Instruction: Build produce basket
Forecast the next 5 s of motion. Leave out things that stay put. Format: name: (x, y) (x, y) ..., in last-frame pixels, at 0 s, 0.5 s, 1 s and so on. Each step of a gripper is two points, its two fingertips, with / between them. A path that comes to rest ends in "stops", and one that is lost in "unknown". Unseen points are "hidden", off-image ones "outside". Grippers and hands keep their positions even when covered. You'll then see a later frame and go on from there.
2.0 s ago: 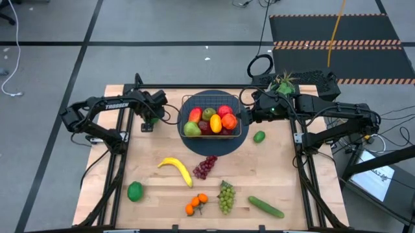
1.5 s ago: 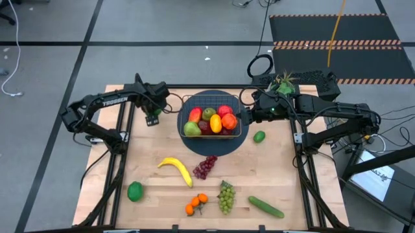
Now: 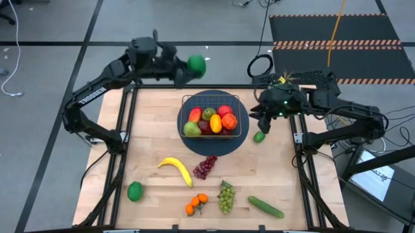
dark green lime: (196, 66) (198, 82) (199, 99) (200, 108) stops
large green lime: (135, 192) (135, 192) (135, 192) (135, 192) (135, 192) (135, 192) (135, 192) (135, 192) hidden (134, 193) (145, 190)
robot's left gripper: (196, 67)/(201, 73) (196, 87)/(197, 102) (195, 105)/(201, 115) (192, 104)/(200, 116) (172, 119)/(179, 129) (139, 154)/(149, 161) (126, 171)/(137, 177) (125, 183)/(140, 187) (122, 185)/(140, 187) (125, 189)/(142, 191) (133, 191)/(146, 192)
robot's right gripper: (249, 115)/(251, 111) (262, 119)/(263, 115) (272, 117)/(273, 114) (272, 116)/(274, 113) (266, 112)/(269, 111) (235, 123)/(238, 122) (219, 140)/(222, 139) (224, 140)/(228, 139) (232, 141)/(235, 138) (246, 136)/(248, 133) (250, 134)/(252, 130)

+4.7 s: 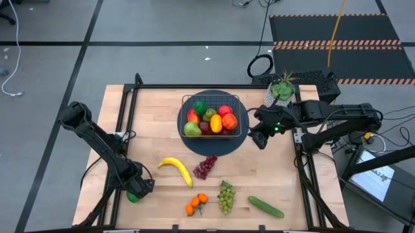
large green lime: (134, 193) (153, 189) (165, 165) (175, 137) (182, 122) (188, 116) (191, 115) (194, 116) (199, 119) (203, 119) (205, 118)
robot's left gripper: (127, 190)/(142, 192) (143, 189)/(156, 189) (169, 169)/(178, 167) (179, 136)/(182, 135) (186, 110)/(188, 118) (191, 107)/(192, 122) (191, 104)/(195, 117) (194, 113)/(199, 120) (200, 115)/(204, 126) stops
robot's right gripper: (248, 135)/(250, 131) (251, 137)/(252, 133) (251, 137)/(252, 133) (245, 128)/(248, 125) (233, 119)/(236, 119) (219, 127)/(221, 127) (216, 129)/(218, 128) (222, 123)/(224, 122) (226, 116)/(228, 115) (252, 119)/(255, 118) (260, 128)/(263, 124)

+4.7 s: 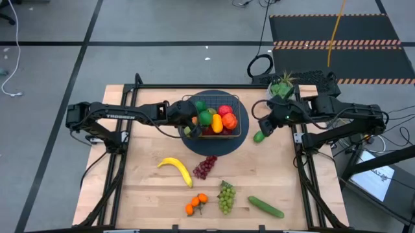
small green lime: (259, 137) (259, 137) (259, 137) (259, 137) (260, 137) (260, 138) (259, 137) (255, 135) (248, 129) (241, 121) (236, 110)
robot's left gripper: (199, 115)/(206, 128) (200, 120)/(208, 126) (204, 137)/(207, 139) (200, 145)/(202, 147) (198, 145)/(201, 148) (198, 146)/(201, 148) (198, 146)/(201, 148) (198, 146)/(201, 149) (196, 140)/(198, 143) (185, 123)/(187, 126) (180, 121)/(182, 125)
robot's right gripper: (258, 122)/(262, 119) (262, 135)/(264, 131) (261, 143)/(262, 134) (258, 138)/(255, 125) (262, 144)/(256, 132) (262, 145)/(256, 133) (260, 142)/(257, 134) (251, 137)/(250, 128) (247, 136)/(249, 128) (235, 120)/(235, 120) (233, 106)/(233, 107)

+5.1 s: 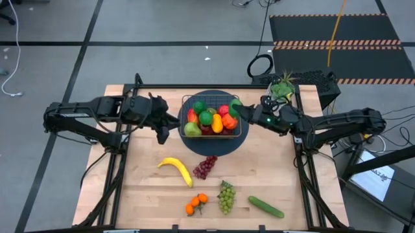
small green lime: (235, 108) (234, 109) (233, 110) (237, 104) (238, 102) (234, 99) (230, 99) (231, 102) (232, 105) stops
robot's left gripper: (180, 121)/(181, 125) (178, 121)/(180, 125) (178, 119)/(180, 123) (178, 119)/(180, 123) (178, 118)/(180, 121) (176, 125)/(179, 126) (176, 127)/(178, 129) (176, 133)/(177, 135) (163, 143)/(164, 147) (166, 145)/(165, 155) (177, 157)/(173, 169)
robot's right gripper: (233, 105)/(233, 107) (233, 104)/(233, 104) (230, 112)/(232, 106) (233, 107)/(236, 97) (234, 106)/(237, 96) (232, 97)/(234, 95) (226, 99)/(231, 97) (228, 102)/(236, 100) (228, 103)/(234, 101) (229, 130)/(234, 127) (231, 143)/(235, 137)

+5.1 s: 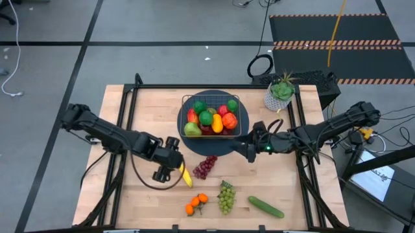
yellow banana: (178, 168) (178, 168) (180, 170) (182, 172) (193, 161) (207, 143) (216, 130) (220, 124) (221, 119) (217, 114) (209, 100)
robot's left gripper: (178, 158)/(174, 170) (184, 164)/(178, 174) (185, 164)/(181, 172) (185, 168)/(184, 173) (195, 158)/(196, 163) (209, 139)/(212, 143) (217, 128)/(221, 129) (223, 125)/(226, 125) (228, 114)/(229, 117) (225, 106)/(224, 114) (213, 87)/(214, 95)
robot's right gripper: (231, 145)/(235, 138) (240, 154)/(243, 145) (249, 152)/(251, 142) (251, 151)/(252, 141) (251, 152)/(253, 141) (251, 151)/(253, 141) (250, 145)/(253, 136) (249, 141)/(254, 136) (247, 142)/(252, 139) (246, 144)/(251, 141) (247, 144)/(253, 137)

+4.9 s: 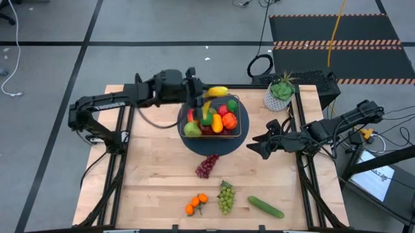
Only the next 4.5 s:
yellow banana: (209, 100) (207, 102) (204, 105) stops
robot's left gripper: (216, 90)/(217, 98) (209, 90)/(210, 97) (204, 100)/(205, 108) (195, 100)/(199, 111) (178, 125)/(180, 131) (174, 143)/(175, 149) (174, 145)/(175, 150) (176, 159)/(178, 164) (190, 170)/(192, 175) (192, 168)/(195, 172)
robot's right gripper: (247, 145)/(252, 139) (249, 137)/(256, 127) (248, 139)/(254, 131) (242, 157)/(246, 155) (232, 180)/(238, 177) (241, 201)/(250, 195) (259, 212)/(265, 200) (270, 219)/(274, 206) (267, 220)/(270, 206) (271, 215)/(271, 199)

